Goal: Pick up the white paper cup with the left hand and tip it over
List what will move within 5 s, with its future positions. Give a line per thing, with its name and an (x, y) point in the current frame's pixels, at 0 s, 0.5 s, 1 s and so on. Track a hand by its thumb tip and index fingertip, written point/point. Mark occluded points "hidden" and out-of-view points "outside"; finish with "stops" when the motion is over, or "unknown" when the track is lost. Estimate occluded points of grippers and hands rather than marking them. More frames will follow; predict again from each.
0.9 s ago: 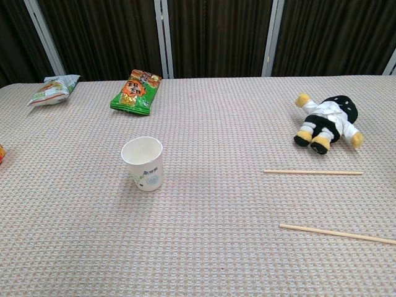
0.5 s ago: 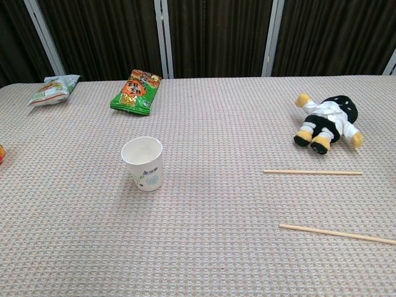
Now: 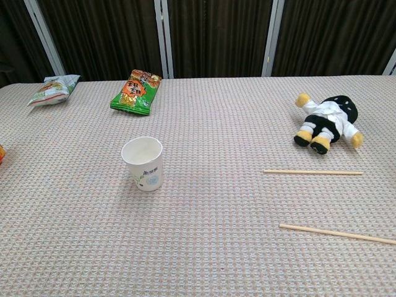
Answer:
white paper cup: (144, 163) (144, 163) (144, 163) (141, 164) (123, 170) (100, 173) (104, 168) (104, 168) (104, 169) (124, 160) (131, 167)
left robot hand: outside (110, 167)/(136, 114) (129, 172)/(150, 126) (145, 179)/(158, 144) (123, 181)/(132, 154) (94, 183)/(103, 157) (95, 180)/(118, 120) (114, 184)/(131, 147) (115, 184)/(124, 156) (138, 172)/(142, 142) (142, 174)/(140, 143)

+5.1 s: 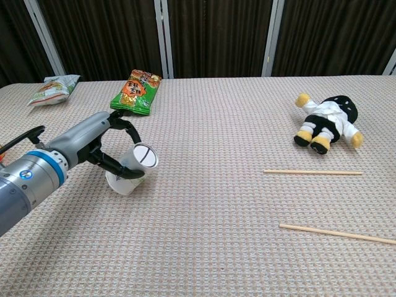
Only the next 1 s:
white paper cup: (132, 169) (114, 168) (114, 168)
left robot hand: (142, 174)/(139, 143) (103, 178)/(109, 137) (74, 165)/(73, 96)

